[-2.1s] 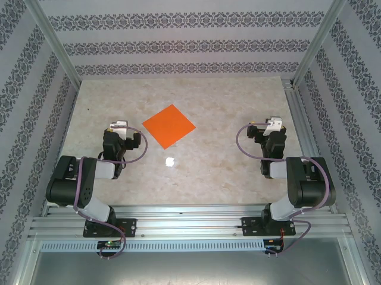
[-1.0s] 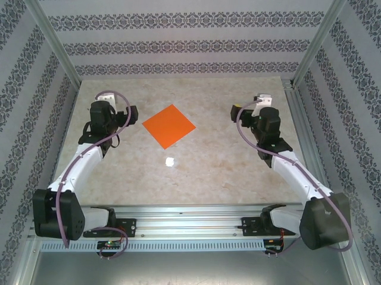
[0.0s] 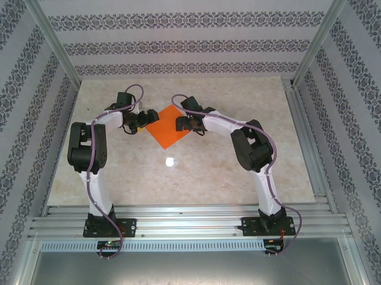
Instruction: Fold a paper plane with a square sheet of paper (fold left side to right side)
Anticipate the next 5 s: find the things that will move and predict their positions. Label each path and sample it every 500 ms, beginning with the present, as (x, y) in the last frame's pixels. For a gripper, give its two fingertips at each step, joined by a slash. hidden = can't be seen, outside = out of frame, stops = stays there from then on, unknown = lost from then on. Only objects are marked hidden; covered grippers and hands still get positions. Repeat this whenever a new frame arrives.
orange paper sheet: (169, 126) (169, 126) (169, 126) (166, 125) (170, 119) (189, 102) (197, 104) (195, 110) (196, 116) (197, 122) (197, 128)
robot's left gripper: (144, 128)/(157, 120) (146, 129)/(159, 121) (146, 129)/(159, 121) (146, 129)/(159, 121) (140, 121)/(155, 114) (139, 107)/(153, 108) (169, 95)/(174, 109) (175, 103)/(177, 112) (179, 112)/(179, 112) (185, 126)/(185, 126) (184, 131)/(184, 132)
robot's right gripper: (180, 126)/(198, 126) (179, 127)/(196, 128) (175, 127)/(191, 128) (174, 128)/(182, 128) (178, 121)/(180, 121) (199, 104)/(201, 104) (208, 111)/(210, 111) (207, 115)/(208, 114) (219, 117)/(227, 113) (230, 126)/(247, 108) (216, 138)/(226, 114)

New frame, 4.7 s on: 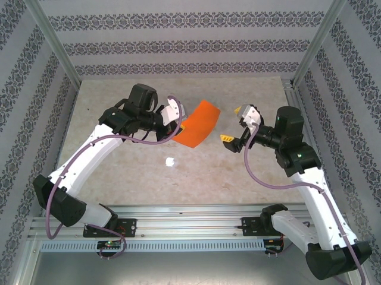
orange paper sheet: (197, 124) (197, 130) (198, 134) (200, 131) (213, 112) (205, 115) (198, 119) (196, 121) (193, 132) (186, 148) (183, 149)
robot's left gripper: (184, 129)/(184, 129) (184, 131)/(184, 132) (183, 131)/(183, 131) (157, 114)/(170, 135) (146, 119)/(160, 131) (163, 114)/(171, 131) (173, 115)/(178, 132) (177, 125)/(177, 126) (176, 129)/(177, 129) (173, 148)/(173, 148) (168, 150)/(168, 149)
robot's right gripper: (221, 136)/(234, 114) (215, 137)/(224, 114) (215, 136)/(217, 130) (219, 127)/(219, 127) (227, 115)/(227, 115) (220, 121)/(220, 121) (219, 124)/(219, 124) (221, 121)/(221, 121) (213, 125)/(219, 122) (222, 131)/(230, 133) (193, 148)/(202, 150)

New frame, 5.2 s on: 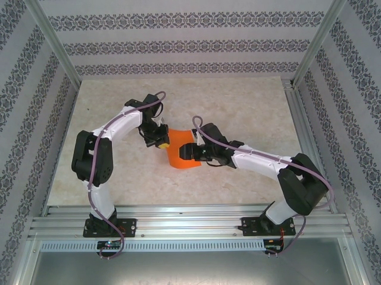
orange paper sheet: (182, 149) (184, 150) (184, 151) (182, 152) (187, 149) (190, 148) stops
robot's left gripper: (167, 147)/(168, 147) (167, 149)/(167, 149) (167, 149)/(168, 149) (163, 147)/(171, 143) (151, 145)/(159, 139) (167, 150)/(177, 144) (175, 149)/(185, 143) (181, 149)/(189, 145) stops
robot's right gripper: (180, 154)/(190, 155) (164, 155)/(173, 154) (166, 157)/(170, 156) (171, 155)/(171, 155) (187, 154)/(187, 154) (194, 152)/(194, 152) (197, 156)/(197, 156) (197, 157)/(197, 157) (198, 155)/(201, 157) (202, 150)/(206, 153) (202, 149)/(207, 152)

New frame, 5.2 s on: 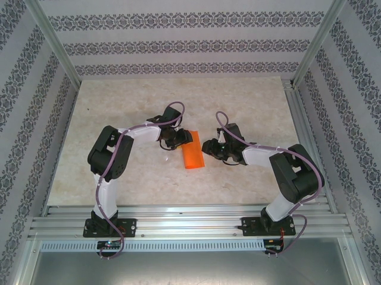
robot's right gripper: (202, 149)/(207, 152) (205, 146)/(209, 149) (204, 147)/(208, 149) (203, 147)/(206, 149) (199, 151)/(202, 153) (199, 151)/(202, 153) (198, 151)/(201, 153) (197, 151)/(200, 153) (195, 153)/(198, 155) (196, 156)/(199, 157) (196, 156)/(199, 158)

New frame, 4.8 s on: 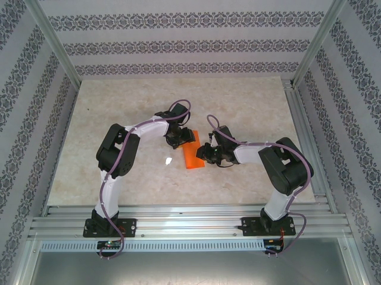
robot's left gripper: (182, 148)/(191, 144) (182, 147)/(192, 143) (177, 145)/(189, 140) (190, 136)/(193, 134) (195, 146)/(197, 145) (189, 149)/(191, 148) (187, 149)/(190, 148) (184, 147)/(188, 145) (181, 140)/(185, 138) (175, 129)/(180, 126) (168, 122)/(172, 119)

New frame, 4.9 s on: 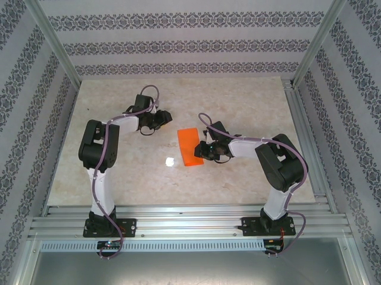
robot's left gripper: (167, 123)/(172, 120) (187, 131)/(189, 130) (186, 136)/(188, 135) stops
robot's right gripper: (196, 155)/(199, 156) (195, 155)/(199, 156) (195, 155)/(199, 156) (188, 147)/(190, 148) (179, 152)/(181, 153) (180, 158)/(182, 159) (179, 164)/(182, 165) (182, 163)/(184, 164) (178, 153)/(180, 153) (177, 150)/(179, 150) (176, 149)/(179, 149)

